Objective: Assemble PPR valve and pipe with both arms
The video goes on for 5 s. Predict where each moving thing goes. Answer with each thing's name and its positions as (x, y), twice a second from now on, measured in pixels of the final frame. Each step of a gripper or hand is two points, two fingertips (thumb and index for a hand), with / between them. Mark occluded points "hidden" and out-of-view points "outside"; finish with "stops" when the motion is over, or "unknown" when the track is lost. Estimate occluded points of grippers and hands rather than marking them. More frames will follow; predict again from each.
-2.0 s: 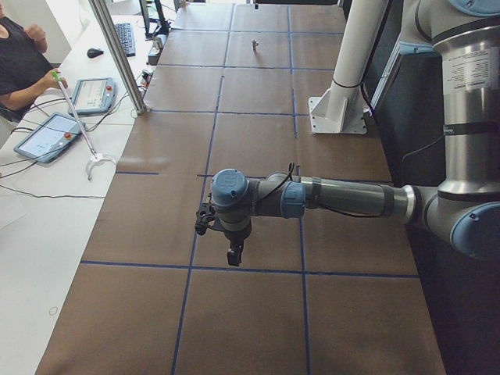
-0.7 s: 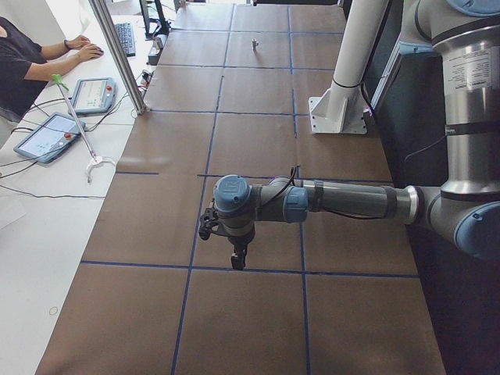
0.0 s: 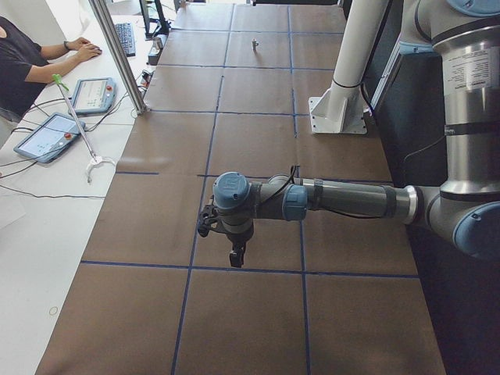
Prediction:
white and brass PPR valve: hidden hidden (239, 202) (239, 202) (239, 202) (239, 202) (239, 202) (236, 190) (236, 173) (241, 146) (246, 119)
human hand on the right: (83, 48)/(91, 43) (85, 47)/(93, 42) (93, 43)/(100, 40) (101, 40)/(109, 37) (109, 37)/(117, 34) (118, 34)/(126, 31) (118, 34)/(126, 31) (110, 42)/(118, 40) (105, 48)/(112, 46) stops
robot's left gripper: (241, 262)/(247, 236) (237, 258)/(245, 232) (237, 232)/(243, 209) (244, 200)/(245, 179) (245, 202)/(247, 183) (244, 206)/(246, 187) (244, 200)/(245, 193) (243, 196)/(244, 189) (237, 172)/(239, 165) (245, 130)/(246, 124) (252, 109)/(253, 104)

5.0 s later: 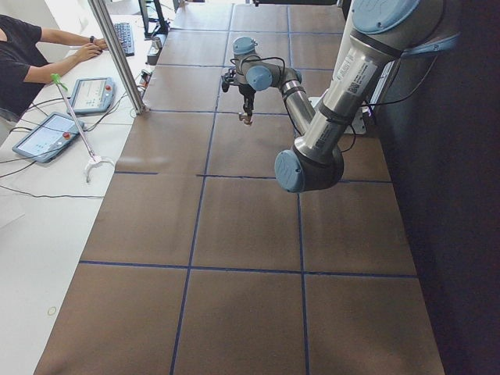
white and brass PPR valve: (246, 117) (247, 108) stops
human hand on the right: (104, 48)/(111, 46) (104, 47)/(111, 46) (97, 47)/(104, 45) (74, 46)/(79, 42) (83, 36)/(90, 32) (93, 25)/(101, 22) (97, 21)/(105, 19) stops
robot's left gripper: (252, 107)/(253, 102) (252, 98)/(252, 94) (254, 102)/(255, 98) (254, 103)/(255, 99) (254, 104)/(255, 99) (253, 104)/(256, 93) (254, 99)/(257, 86) (253, 106)/(256, 92) (254, 108)/(257, 95) (254, 111)/(257, 97) (255, 114)/(257, 100)
robot's right gripper: (258, 8)/(255, 3) (258, 8)/(255, 4) (258, 8)/(255, 4) (258, 8)/(255, 4) (257, 8)/(255, 4) (257, 8)/(255, 4) (256, 15)/(255, 10) (253, 33)/(252, 28) (255, 43)/(254, 37) (256, 45)/(255, 40) (255, 46)/(254, 43)

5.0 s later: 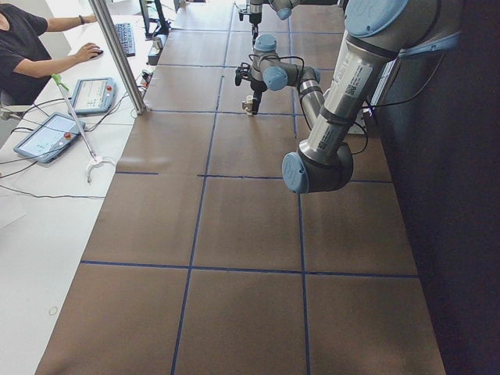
small metal pipe fitting: (255, 45) (250, 50) (245, 55) (242, 70) (241, 84) (245, 87) (249, 90) (250, 92) stops
human hand on the left: (93, 48)/(102, 51) (75, 60)/(83, 68) (57, 72)/(64, 85) (53, 76)/(62, 90) (55, 76)/(66, 88) stops
robot's left gripper: (255, 114)/(257, 100) (255, 114)/(258, 100) (258, 119)/(261, 104) (260, 126)/(263, 112) stops
robot's right gripper: (255, 46)/(254, 43) (254, 43)/(253, 42) (245, 50)/(245, 49) (242, 70)/(244, 70) (241, 86)/(244, 84) (248, 90)/(250, 88) (248, 91)/(250, 89) (249, 91)/(251, 89) stops

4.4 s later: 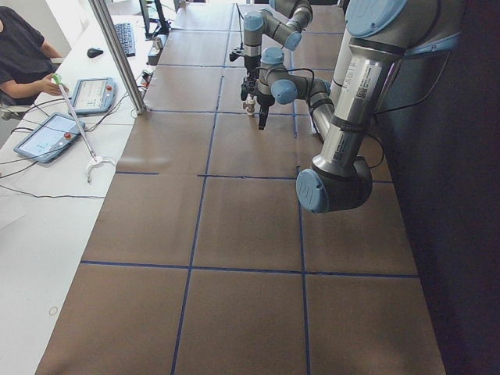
robot's left gripper: (261, 129)/(263, 115) (261, 129)/(263, 115) (261, 129)/(263, 115) (261, 128)/(263, 114) (262, 131)/(264, 116) (256, 143)/(261, 128) (243, 172)/(253, 155) (230, 227)/(245, 206) (235, 258)/(247, 233) (241, 265)/(250, 238) (241, 263)/(249, 236)
robot's right gripper: (251, 93)/(253, 91) (251, 94)/(254, 90) (251, 95)/(255, 90) (249, 93)/(256, 85) (247, 66)/(254, 60) (247, 42)/(250, 34) (248, 13)/(247, 6) outside outside (255, 0)/outside (253, 2)/outside

